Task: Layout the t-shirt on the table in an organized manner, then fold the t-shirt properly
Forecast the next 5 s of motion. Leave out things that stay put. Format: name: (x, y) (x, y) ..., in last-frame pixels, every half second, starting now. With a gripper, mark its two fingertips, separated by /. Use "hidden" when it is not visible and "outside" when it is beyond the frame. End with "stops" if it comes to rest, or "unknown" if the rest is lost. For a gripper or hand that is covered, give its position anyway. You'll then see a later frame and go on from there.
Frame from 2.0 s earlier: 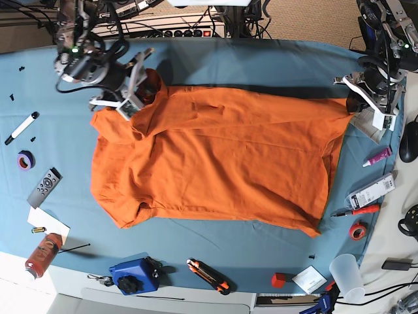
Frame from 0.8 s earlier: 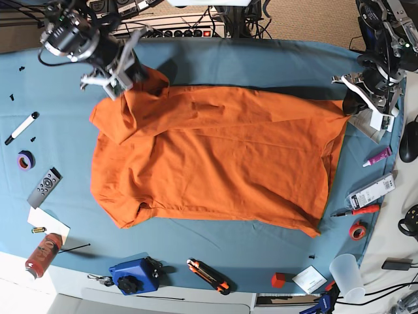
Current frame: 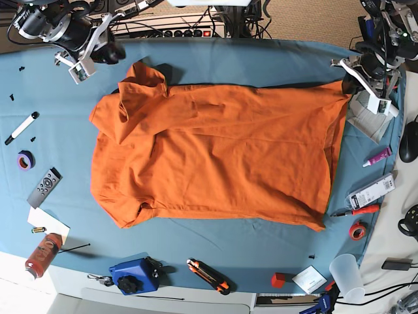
robot's right gripper: (124, 49)/(120, 52) (130, 62)/(119, 67) (149, 71)/(141, 75) (146, 51)/(145, 52) (132, 55)/(131, 56) (111, 67)/(110, 68) (96, 121)/(94, 122) (107, 119)/(95, 124) (117, 121)/(116, 121) (130, 132)/(129, 133) (122, 119)/(121, 120)

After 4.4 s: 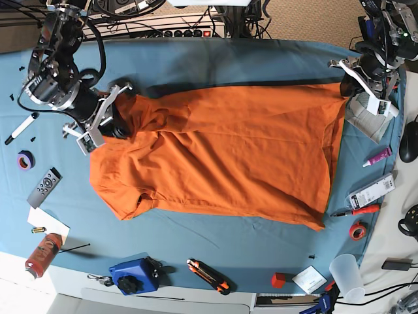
orange t-shirt: (218, 153) (220, 147) (221, 142) (209, 156) (198, 200) (199, 261) (192, 279) (197, 234) (214, 197) (226, 166) (229, 147)
robot's left gripper: (347, 98)/(345, 98) (346, 97)/(345, 97) (359, 84)/(358, 84) (366, 124)/(365, 124) (344, 217)/(342, 217) (356, 301)/(355, 301) (373, 297)/(372, 297) (359, 234)/(359, 234) (352, 160)/(351, 160) (370, 111)/(369, 111) (382, 96)/(382, 96)
robot's right gripper: (129, 127)/(128, 128) (117, 135)/(116, 135) (118, 71)/(118, 72) (77, 113)/(76, 114) (45, 223)/(44, 223) outside (12, 311)/(12, 311) (49, 251)/(49, 251) (63, 183)/(62, 183) (75, 113)/(74, 113) (80, 74)/(79, 75)

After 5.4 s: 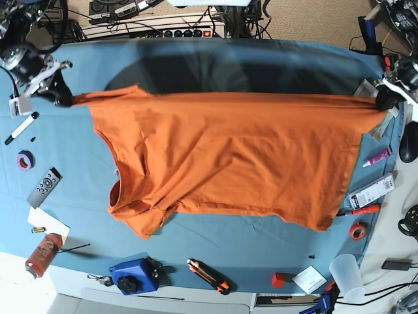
orange t-shirt: (229, 153) (225, 159) (222, 164) stops
robot's left gripper: (384, 112)/(384, 112) (376, 142)/(375, 142) (375, 153)/(374, 154) (363, 165)/(362, 165) (373, 160)/(357, 163) (392, 143)/(379, 147) (409, 111)/(398, 116) (410, 114)/(399, 118) (368, 117)/(357, 118) (356, 140)/(342, 143) (358, 139)/(344, 144)
robot's right gripper: (73, 98)/(72, 98) (91, 116)/(91, 116) (100, 138)/(99, 138) (97, 143)/(97, 143) (98, 157)/(90, 158) (61, 144)/(56, 143) (106, 108)/(101, 107) (116, 115)/(114, 115) (114, 115)/(113, 115) (111, 113)/(110, 113) (110, 112)/(109, 112)

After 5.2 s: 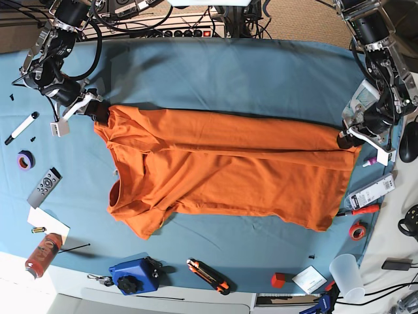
orange t-shirt: (221, 167) (216, 165) (206, 161) (199, 148) (198, 142) (198, 139) stops
robot's left gripper: (357, 142)/(344, 148) (347, 141)/(346, 141) (336, 123)/(335, 123) (335, 108)/(334, 109) (337, 103)/(336, 104) (339, 100)/(338, 100) (368, 91)/(359, 92) (386, 103)/(377, 105) (357, 144)/(346, 143) (345, 153)/(334, 151) (345, 153)/(334, 152)
robot's right gripper: (110, 112)/(109, 112) (86, 118)/(85, 118) (57, 115)/(57, 115) (65, 81)/(65, 80) (69, 67)/(68, 67) (69, 67)/(68, 67) (51, 89)/(49, 88) (29, 108)/(27, 108) (55, 184)/(51, 185) (91, 206)/(87, 207) (100, 177)/(99, 177)

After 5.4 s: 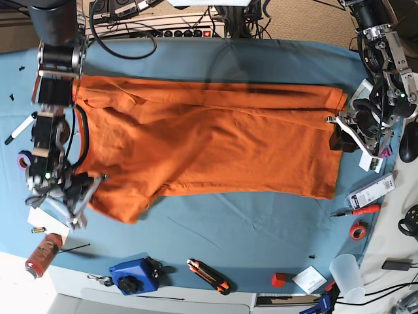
orange t-shirt: (198, 139) (205, 135) (206, 135) (206, 135) (206, 135) (206, 135) (206, 135) (206, 135) (207, 137) (209, 141) (209, 144)
robot's left gripper: (345, 153)/(334, 151) (345, 153)/(334, 151) (346, 153)/(334, 151) (346, 154)/(334, 152) (345, 156)/(333, 154) (344, 193)/(332, 190) (339, 208)/(327, 198) (332, 202)/(321, 193) (316, 205)/(308, 199) (343, 199)/(341, 198) (341, 182)/(340, 182)
robot's right gripper: (91, 190)/(91, 190) (101, 139)/(101, 139) (95, 165)/(85, 170) (85, 181)/(71, 181) (128, 177)/(117, 176) (130, 177)/(120, 176) (130, 176)/(120, 175) (131, 175)/(120, 174) (131, 175)/(122, 174) (120, 194)/(119, 194) (114, 200)/(113, 200)

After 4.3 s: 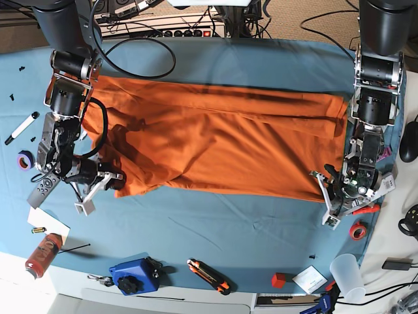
orange t-shirt: (208, 139) (209, 145) (210, 140) (213, 139) (214, 135) (210, 125) (206, 120) stops
robot's left gripper: (332, 202)/(330, 201) (343, 183)/(341, 183) (351, 181)/(349, 181) (339, 186)/(337, 185) (333, 175)/(332, 174) (331, 142)/(329, 142) (338, 141)/(337, 140) (348, 131)/(347, 131) (351, 127)/(342, 124) (352, 133)/(337, 131) (347, 133)/(334, 134)
robot's right gripper: (125, 179)/(125, 179) (114, 207)/(113, 207) (114, 195)/(113, 196) (92, 177)/(90, 177) (95, 168)/(94, 168) (105, 137)/(105, 138) (83, 136)/(82, 136) (80, 131)/(79, 131) (85, 117)/(82, 117) (90, 113)/(82, 115) (90, 113)/(82, 115)

